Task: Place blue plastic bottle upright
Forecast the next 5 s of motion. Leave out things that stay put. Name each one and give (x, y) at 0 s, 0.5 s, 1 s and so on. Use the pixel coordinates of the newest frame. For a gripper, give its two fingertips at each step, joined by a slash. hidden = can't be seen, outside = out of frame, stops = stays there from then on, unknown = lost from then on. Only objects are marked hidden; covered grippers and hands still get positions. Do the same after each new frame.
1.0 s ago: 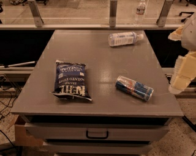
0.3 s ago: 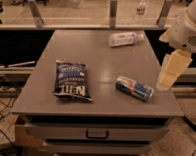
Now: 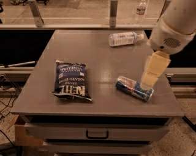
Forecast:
blue and silver Red Bull can: (134, 88) (134, 88) (134, 88) (134, 88) (134, 88) (135, 88) (134, 87) (134, 80) (133, 75) (132, 69) (130, 66)
robot gripper with cream fingers: (145, 88)/(148, 43) (131, 91)/(138, 52) (124, 94)/(133, 60) (121, 96)/(132, 64) (119, 98)/(132, 67) (122, 94)/(130, 76) (121, 91)/(127, 78) (121, 83)/(126, 72) (121, 77)/(125, 66) (121, 71)/(124, 61) (120, 67)/(123, 57)

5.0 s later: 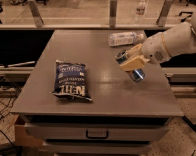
blue and silver Red Bull can: (130, 66) (128, 66) (126, 66) (125, 67) (126, 68) (127, 68) (127, 69) (127, 71) (127, 71) (128, 71) (129, 72)
robot gripper with cream fingers: (120, 67)/(123, 57) (120, 66)/(123, 56) (119, 66)/(123, 55) (119, 67)/(122, 56) (120, 67)/(123, 57) (121, 68)/(124, 57) (121, 69)/(124, 58) (121, 71)/(124, 59) (120, 73)/(124, 59) (127, 84)/(127, 53) (132, 87)/(134, 50)

